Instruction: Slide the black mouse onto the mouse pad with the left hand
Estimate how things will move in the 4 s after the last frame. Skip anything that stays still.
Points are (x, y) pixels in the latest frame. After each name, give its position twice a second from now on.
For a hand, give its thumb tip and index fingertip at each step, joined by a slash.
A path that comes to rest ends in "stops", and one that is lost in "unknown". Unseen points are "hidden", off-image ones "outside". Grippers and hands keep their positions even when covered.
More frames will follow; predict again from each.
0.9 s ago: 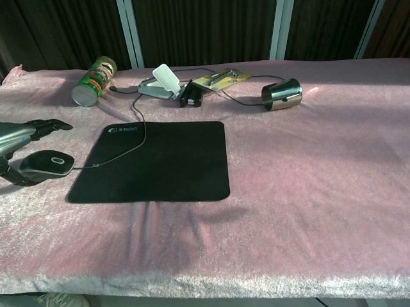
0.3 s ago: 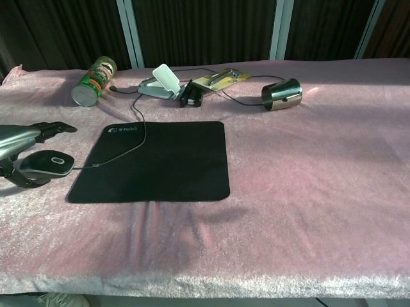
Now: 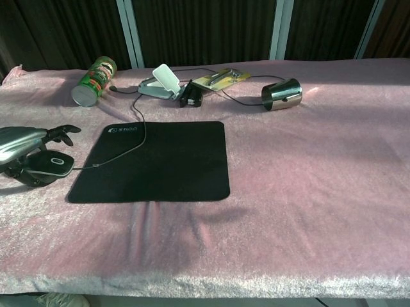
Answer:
black wired mouse: (47, 165) (58, 162) (127, 165) (154, 170) (164, 173) (158, 177) stops
left robot hand: (56, 179)/(72, 145) (74, 171)/(79, 159) (142, 182)/(149, 166) (170, 189)/(176, 174) (180, 193)/(193, 169) (172, 196)/(201, 141) (147, 182)/(178, 127) (26, 161)/(55, 101) (0, 176)/(4, 113)

